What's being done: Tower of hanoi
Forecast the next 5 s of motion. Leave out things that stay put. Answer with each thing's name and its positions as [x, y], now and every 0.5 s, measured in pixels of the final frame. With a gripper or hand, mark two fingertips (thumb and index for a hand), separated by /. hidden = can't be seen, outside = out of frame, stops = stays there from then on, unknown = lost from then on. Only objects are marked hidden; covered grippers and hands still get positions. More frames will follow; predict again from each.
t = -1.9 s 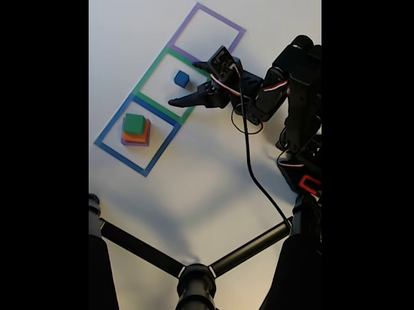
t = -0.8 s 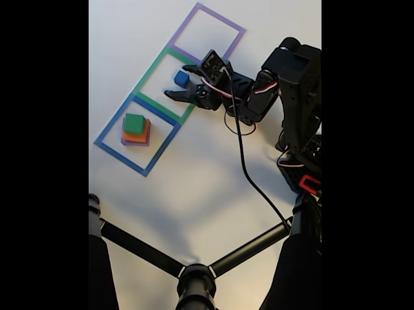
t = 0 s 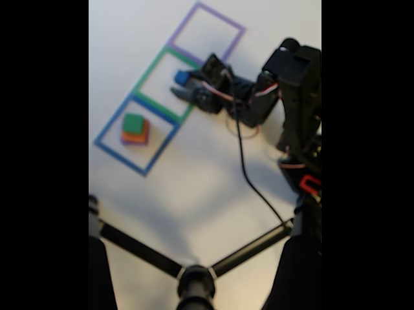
small blue cube: [182, 79] [180, 78] [173, 68] [177, 58] [207, 66] [182, 74] [157, 84] [142, 95] [140, 103] [136, 110] [132, 115]
black robot gripper: [171, 89]/[186, 72] [172, 86]/[184, 72] [167, 75]/[177, 63] [172, 67]/[182, 53] [204, 79]/[212, 61] [179, 86]/[186, 69] [154, 95]/[162, 78] [138, 105]/[147, 88] [136, 113]/[144, 96] [133, 120]/[139, 102] [130, 125]/[135, 107]

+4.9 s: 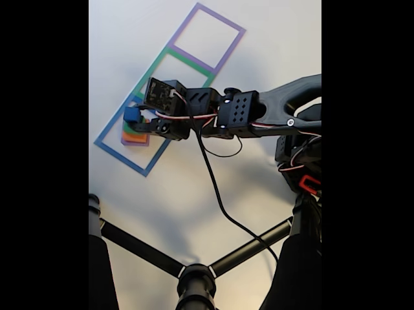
black robot gripper: [130, 125]/[135, 107] [130, 126]/[135, 108] [130, 127]/[135, 109] [128, 135]/[135, 109] [129, 128]/[137, 96] [140, 82]/[145, 63] [162, 39]/[165, 30] [209, 23]/[213, 18] [217, 36]/[220, 37] [217, 53]/[220, 53] [220, 71]/[223, 74]

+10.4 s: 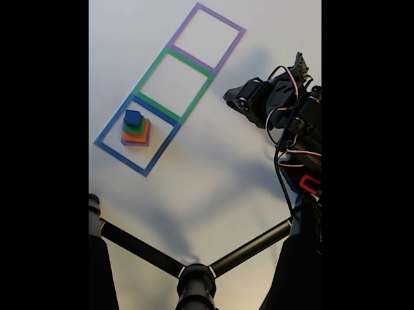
small blue cube: [133, 118] [133, 118] [133, 118] hidden hidden hidden hidden [216, 13] stops
green block: [134, 125] [134, 125] [134, 125] hidden hidden hidden [211, 21] stops
orange block: [135, 130] [135, 130] [135, 130] hidden hidden hidden [210, 29] stops
large purple block: [136, 132] [136, 132] [136, 132] hidden hidden [208, 35] stops
human hand: outside outside [141, 112]/[130, 158] [140, 117]/[135, 155] [168, 81]/[163, 110] [217, 21]/[207, 46] [221, 19]/[210, 58] [232, 35]/[184, 39] outside outside outside

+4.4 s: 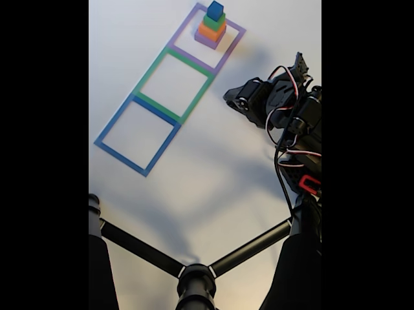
black robot gripper: [223, 98]/[226, 102] [223, 98]/[226, 102] [223, 98]/[226, 102] [223, 98]/[226, 102] [223, 98]/[226, 102] [223, 98]/[226, 102] [223, 98]/[226, 102] [223, 98]/[226, 102] [222, 75]/[225, 78] [221, 46]/[224, 49] [220, 17]/[223, 19]

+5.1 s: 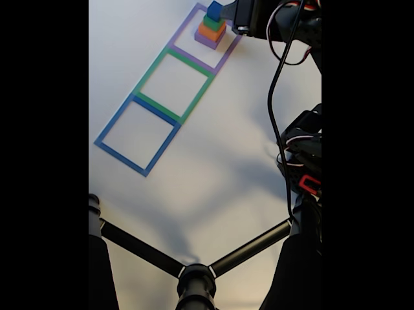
black robot gripper: [219, 12]/[223, 13] [224, 9]/[233, 9] [229, 6]/[243, 4] [234, 3]/[254, 0] [219, 12]/[249, 0] [204, 22]/[245, 0] [196, 26]/[240, 0] [191, 29]/[234, 0] [184, 26]/[224, 0] [188, 23]/[223, 1] [186, 29]/[221, 5]

